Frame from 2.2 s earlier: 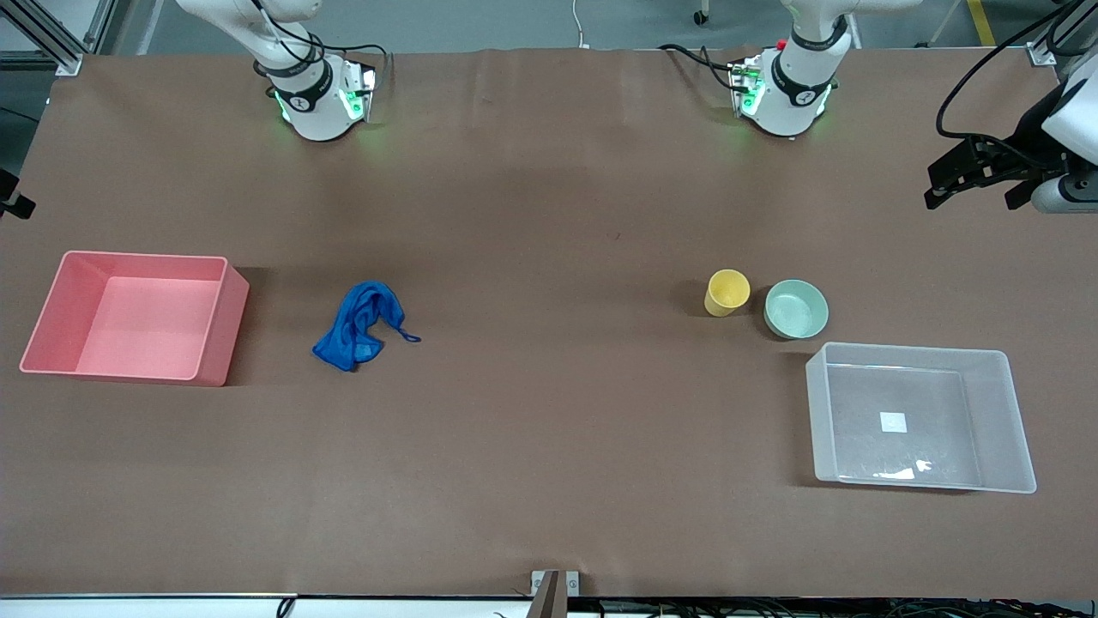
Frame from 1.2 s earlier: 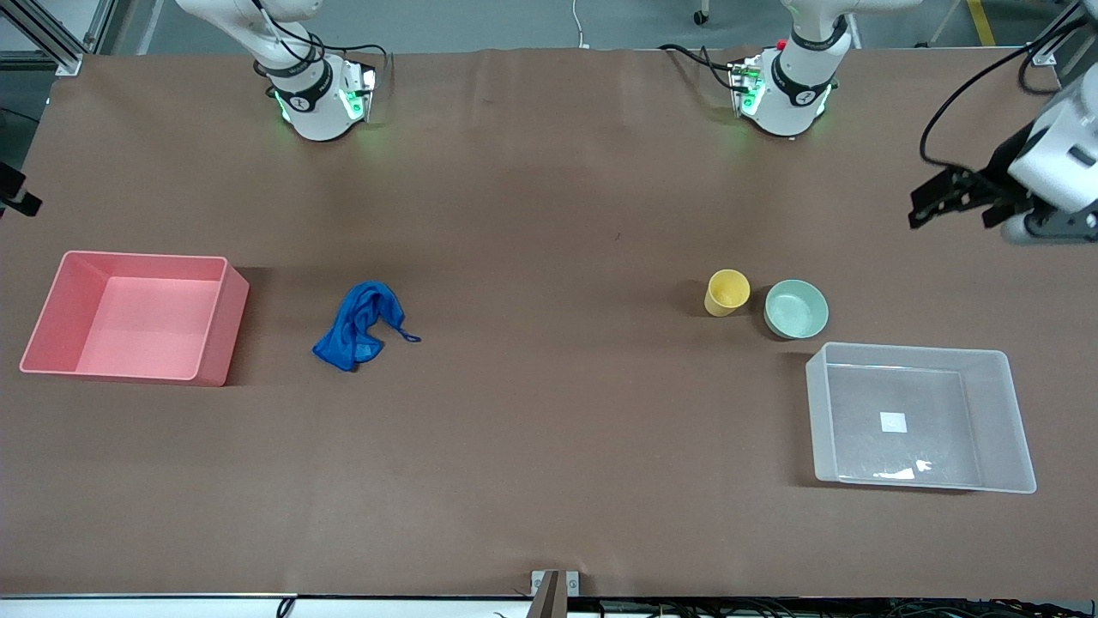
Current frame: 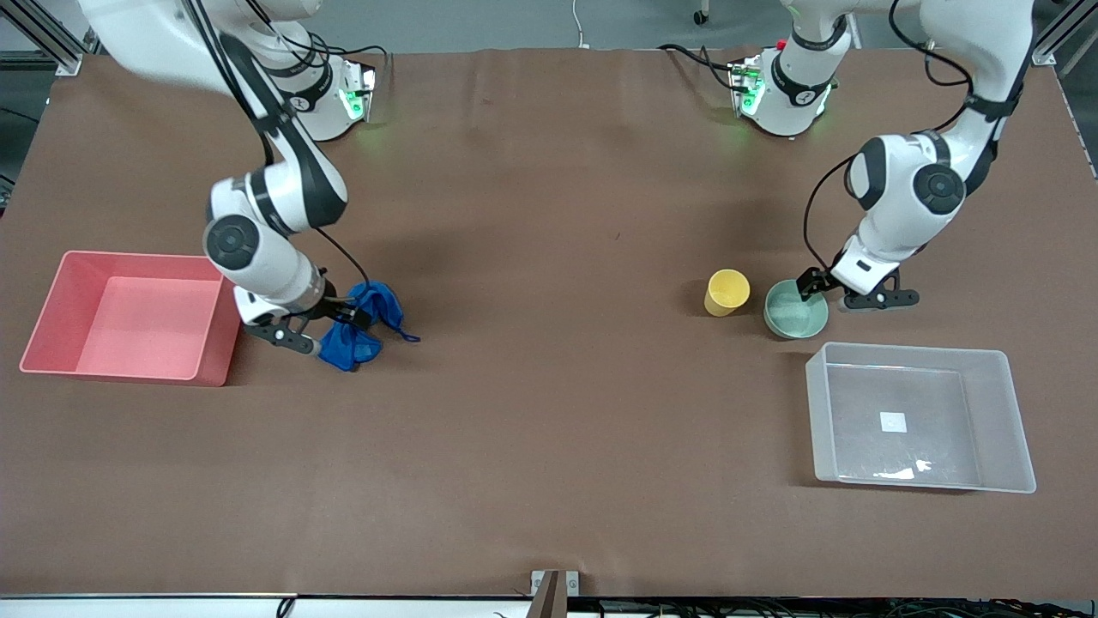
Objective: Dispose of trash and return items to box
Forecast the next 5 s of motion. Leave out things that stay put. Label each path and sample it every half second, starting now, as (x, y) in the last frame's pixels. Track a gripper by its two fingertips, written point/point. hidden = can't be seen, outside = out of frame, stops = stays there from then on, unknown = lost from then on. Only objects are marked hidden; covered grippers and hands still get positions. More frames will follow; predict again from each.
blue cloth: (360, 326) (361, 326) (362, 326) (294, 311) (146, 274) (116, 292) (165, 308) (182, 312) stops
mint green bowl: (796, 309) (799, 304) (803, 299) (862, 313) (886, 400) (875, 421) stops
robot's left gripper: (803, 298)/(843, 295) (808, 308)/(825, 306) (825, 301)/(827, 301) (909, 305)/(911, 305) (914, 404)/(916, 404) (899, 425)/(901, 425) (891, 427)/(908, 427) (913, 408)/(968, 411) (852, 299)/(913, 302) (787, 274)/(839, 279) (736, 286)/(779, 292)
robot's right gripper: (321, 311)/(362, 325) (330, 320)/(366, 331) (345, 328)/(352, 331) (297, 311)/(304, 314) (119, 277)/(129, 279) (79, 301)/(87, 302) (155, 309)/(164, 310) (131, 314)/(167, 317) (52, 271)/(110, 283) outside/(48, 219) outside/(61, 220)

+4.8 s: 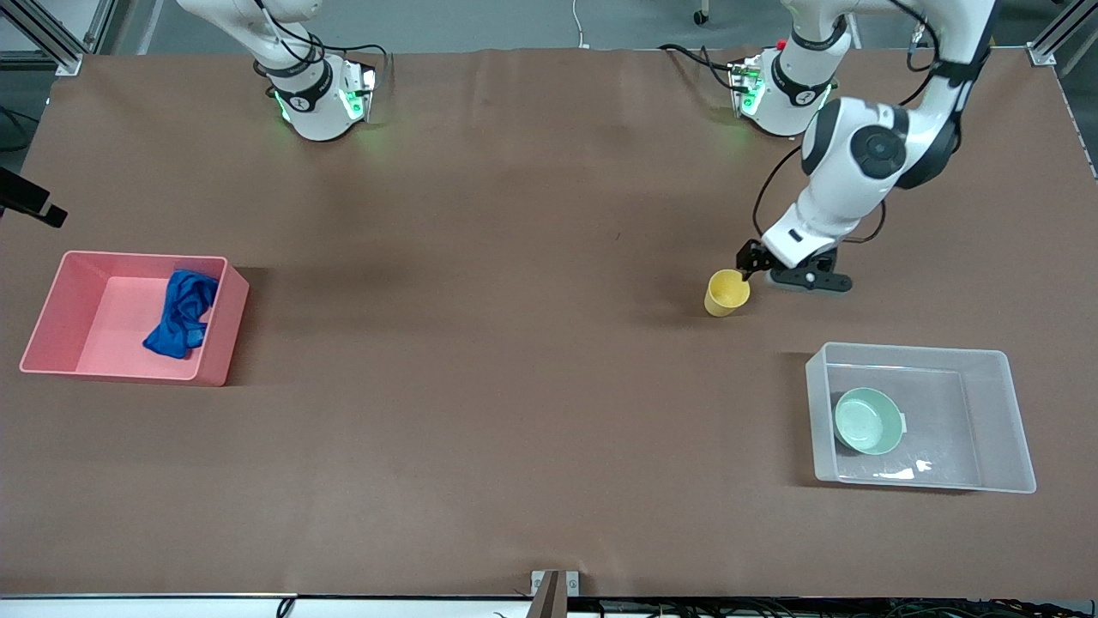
yellow cup: (727, 292) (727, 292) (739, 292) (774, 318) (837, 365) (900, 412) (889, 411) stops
robot's left gripper: (745, 279)/(790, 285) (734, 291)/(761, 295) (746, 297)/(748, 297) (809, 315)/(811, 315) (936, 388)/(938, 388) (919, 417)/(921, 417) (902, 413)/(907, 413) (914, 425)/(952, 426) (954, 346)/(1024, 354) (967, 212)/(1049, 216) (965, 210)/(1045, 214)
robot's right gripper: outside/(60, 220) outside/(58, 220) outside/(61, 219) outside/(31, 215) stops

